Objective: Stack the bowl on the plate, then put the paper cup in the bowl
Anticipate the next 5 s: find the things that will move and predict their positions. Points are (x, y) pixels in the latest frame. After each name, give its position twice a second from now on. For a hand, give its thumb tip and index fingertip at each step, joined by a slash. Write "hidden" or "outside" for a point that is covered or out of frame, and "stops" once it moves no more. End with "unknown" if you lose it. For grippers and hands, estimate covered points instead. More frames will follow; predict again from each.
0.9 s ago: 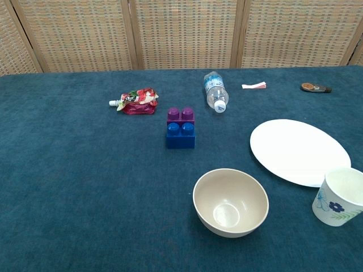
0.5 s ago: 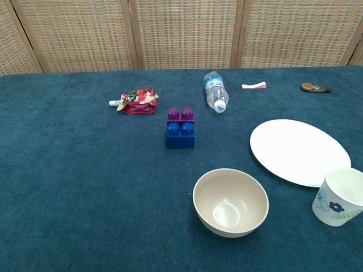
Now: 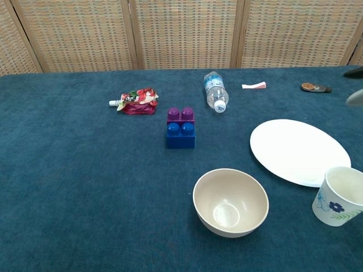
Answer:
beige bowl: (231, 203) (231, 203) (229, 202) (206, 206) (225, 109) (282, 100) (290, 124) (292, 129) (311, 135) (307, 138) (306, 139)
silver and black robot hand: (362, 147)/(347, 103) (337, 240)/(256, 195) (273, 243)/(227, 219) (237, 219)/(225, 212) (256, 120)/(243, 105) (304, 107)/(294, 95) (308, 129)/(298, 119) (310, 134)/(299, 123) (333, 140)/(312, 125) (352, 140)/(319, 121) (362, 165)/(343, 141)

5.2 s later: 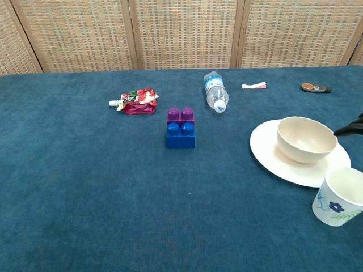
floral paper cup: (341, 196) (341, 196) (345, 196) (339, 175) (328, 120) (314, 106) (318, 122) (316, 132) (309, 134) stops
silver and black robot hand: (362, 190)/(362, 163) (362, 207)/(362, 184) (362, 207)/(362, 197) (362, 185)/(362, 177) (356, 126)/(354, 123) (330, 110)/(328, 106) (332, 126)/(330, 123) (334, 134)/(323, 127) (338, 130)/(303, 113) (362, 85)/(345, 64) outside

